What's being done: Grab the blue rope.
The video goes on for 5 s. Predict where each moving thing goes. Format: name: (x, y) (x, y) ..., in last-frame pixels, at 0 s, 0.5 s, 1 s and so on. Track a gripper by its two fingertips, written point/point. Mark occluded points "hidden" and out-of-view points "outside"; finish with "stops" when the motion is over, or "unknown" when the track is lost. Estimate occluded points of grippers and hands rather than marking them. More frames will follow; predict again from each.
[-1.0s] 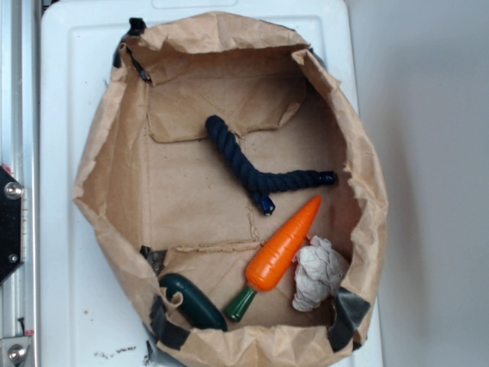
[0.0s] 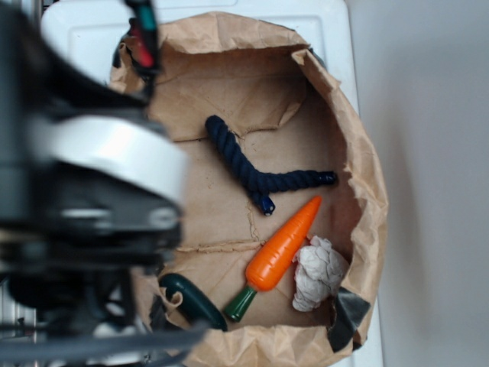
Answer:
dark blue rope: (255, 171) hidden hidden hidden (255, 171) (255, 171) (255, 171) (254, 170) (251, 165) (227, 146) (204, 138)
robot's right gripper: (123, 154)/(122, 264) (239, 134)/(222, 228) (272, 140)/(221, 210) (287, 108)/(245, 167) (300, 96)/(267, 159) (300, 95)/(267, 159) (296, 104)/(264, 160) (279, 121)/(258, 157) (273, 123)/(259, 147) (265, 109)/(252, 137) (237, 113)/(233, 150)

